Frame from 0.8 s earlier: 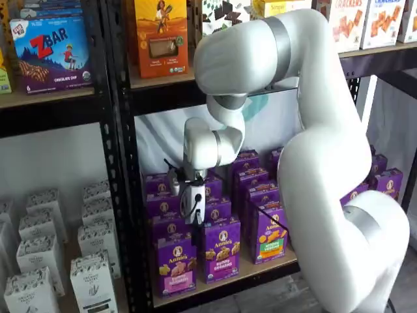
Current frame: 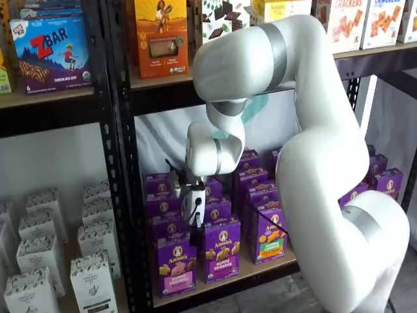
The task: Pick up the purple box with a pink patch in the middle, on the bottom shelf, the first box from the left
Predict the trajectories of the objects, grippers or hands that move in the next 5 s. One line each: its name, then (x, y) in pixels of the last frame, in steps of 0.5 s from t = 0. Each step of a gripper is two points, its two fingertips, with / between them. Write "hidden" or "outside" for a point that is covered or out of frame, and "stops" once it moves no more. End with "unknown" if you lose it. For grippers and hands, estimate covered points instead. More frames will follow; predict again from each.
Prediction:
robot gripper: (194, 246)/(190, 235) (192, 249)/(187, 237) (191, 253)/(186, 241) (191, 259)/(185, 245) (191, 262)/(184, 248) (190, 263)/(185, 251) (188, 263)/(185, 254) (188, 263)/(185, 255) (188, 262)/(185, 255) (187, 261)/(185, 255) (190, 259)/(187, 254)

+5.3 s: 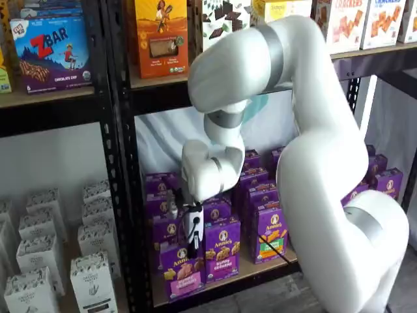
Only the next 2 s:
purple box with pink patch: (182, 271) (190, 269) (195, 265) (200, 260) (206, 258)
robot gripper: (192, 259)/(190, 253) (199, 256)/(197, 250) (204, 251)/(201, 246) (210, 245)/(206, 240) (215, 242)/(212, 237)

